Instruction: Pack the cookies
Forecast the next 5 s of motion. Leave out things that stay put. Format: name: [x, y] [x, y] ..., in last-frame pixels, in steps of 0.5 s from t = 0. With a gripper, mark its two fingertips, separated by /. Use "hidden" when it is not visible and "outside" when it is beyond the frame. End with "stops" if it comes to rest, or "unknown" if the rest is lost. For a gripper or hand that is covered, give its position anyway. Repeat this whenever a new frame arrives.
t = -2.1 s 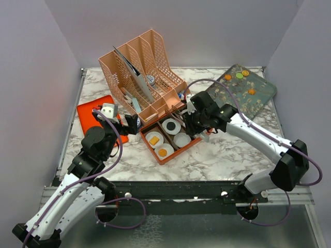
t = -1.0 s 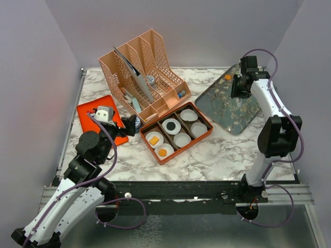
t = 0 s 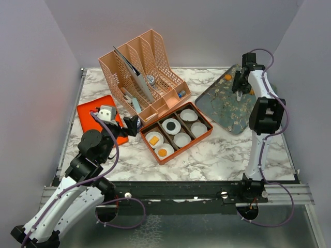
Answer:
metal tongs: [239, 86] [239, 86] [240, 87] [240, 88] [216, 101] [207, 117] [195, 141] [197, 146] [196, 147] [196, 140] [199, 123]
green round cookie: hidden hidden hidden hidden [209, 89] [195, 104] [180, 130] [183, 136] [184, 139] [182, 140] [182, 141]
robot's right gripper: [235, 92]/[242, 94] [235, 91]/[242, 92] [236, 94]/[242, 95] [235, 99]/[241, 100] [214, 108]/[220, 108] [205, 125]/[212, 122] [197, 149]/[203, 145] [198, 154]/[204, 150] [197, 154]/[204, 150] [195, 152]/[203, 147] [197, 132]/[204, 129]

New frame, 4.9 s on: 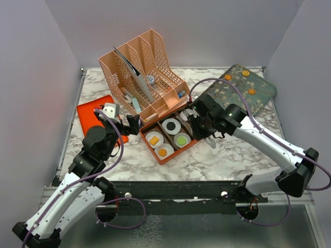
metal tongs: [196, 128] [212, 105] [228, 94] [243, 82] [243, 83] [243, 84] [243, 85] [243, 86] [227, 93] [210, 107] [205, 119]
yellow dotted round cookie: [245, 73] [245, 73] hidden hidden hidden hidden hidden hidden [222, 82] [199, 93] [192, 106]
robot's right gripper: [196, 136]/[202, 132] [215, 112]/[222, 111] [233, 97]/[240, 98] [238, 91]/[245, 92] [239, 90]/[246, 91] [239, 88]/[245, 89] [238, 93]/[244, 94] [241, 95]/[247, 96] [223, 100]/[229, 101] [206, 113]/[213, 112] [203, 128]/[209, 126]

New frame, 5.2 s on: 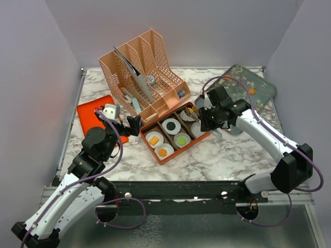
metal tongs: [204, 123] [202, 125] [202, 125] [201, 124] [209, 111] [227, 99] [245, 96] [252, 96] [251, 98] [250, 98] [246, 100]
robot's right gripper: [202, 130]/[208, 128] [200, 131]/[206, 129] [201, 132]/[207, 129] [201, 131]/[208, 129] [203, 118]/[210, 116] [226, 107]/[233, 107] [243, 108]/[250, 109] [247, 102]/[255, 104] [247, 103]/[253, 105] [245, 105]/[251, 107] [241, 108]/[247, 110]

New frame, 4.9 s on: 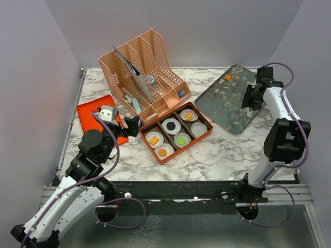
metal tongs: [250, 99] [229, 105] [216, 119] [212, 132] [210, 136] [215, 133] [225, 130] [230, 142] [226, 144] stops
orange flower-shaped cookie: hidden [222, 95] [207, 108] [200, 122] [198, 130] [197, 132] stops
robot's left gripper: [118, 111]/[139, 116] [118, 111]/[139, 116] [118, 111]/[139, 116] [119, 111]/[139, 116] [119, 111]/[139, 116] [119, 111]/[139, 116] [119, 111]/[139, 116] [119, 111]/[139, 116] [118, 111]/[138, 115] [114, 112]/[134, 112] [101, 117]/[119, 110]
robot's right gripper: [243, 108]/[249, 110] [225, 110]/[232, 111] [215, 124]/[222, 124] [210, 140]/[216, 138] [209, 141]/[215, 140] [209, 141]/[214, 139] [219, 136]/[225, 136] [226, 143]/[232, 145] [220, 144]/[230, 149] [218, 136]/[234, 143] [227, 126]/[244, 133]

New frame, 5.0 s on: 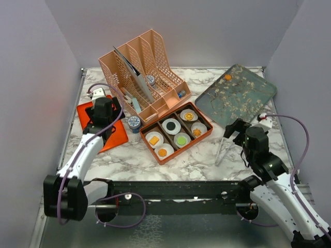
orange box lid: [102, 124] [102, 124] [102, 124] [96, 122] [91, 118] [92, 106] [107, 93] [116, 90] [125, 88] [139, 92] [154, 101]
robot's left gripper: [101, 117]/[118, 110] [106, 114]/[120, 108] [113, 120]/[120, 117] [114, 120]/[114, 120] [104, 104]/[104, 104] [103, 95]/[103, 95] [113, 84]/[113, 84] [124, 81]/[124, 81] [128, 85]/[128, 85] [123, 93]/[127, 87] [134, 100]/[139, 93]
robot's right gripper: [228, 126]/[245, 133] [232, 127]/[248, 135] [233, 127]/[250, 135] [229, 127]/[246, 133] [210, 127]/[226, 126] [182, 126]/[195, 116] [151, 130]/[163, 112] [137, 121]/[151, 105] [144, 111]/[147, 108] [155, 111]/[157, 109] [163, 115]/[164, 113]

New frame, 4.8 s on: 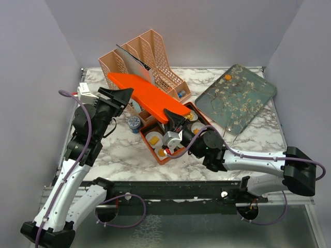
orange box lid: [148, 97] [161, 105] [171, 104] [173, 108] [170, 110] [164, 111] [156, 113] [148, 113] [143, 109] stops
robot's left gripper: [127, 95]/[132, 88] [131, 101]/[137, 94] [121, 99]/[133, 94] [128, 97]/[138, 91] [141, 108]/[147, 99] [146, 110]/[148, 106] [142, 111]/[142, 109] [133, 110]/[133, 108] [128, 106]/[128, 105] [127, 107]/[126, 106] [129, 110]/[128, 109]
robot's right gripper: [160, 112]/[162, 110] [166, 117]/[167, 115] [178, 115]/[180, 112] [179, 120]/[181, 118] [171, 124]/[172, 122] [166, 126]/[167, 125] [168, 134]/[173, 125] [173, 141]/[187, 122] [176, 138]/[188, 132] [174, 132]/[181, 135] [166, 120]/[170, 126]

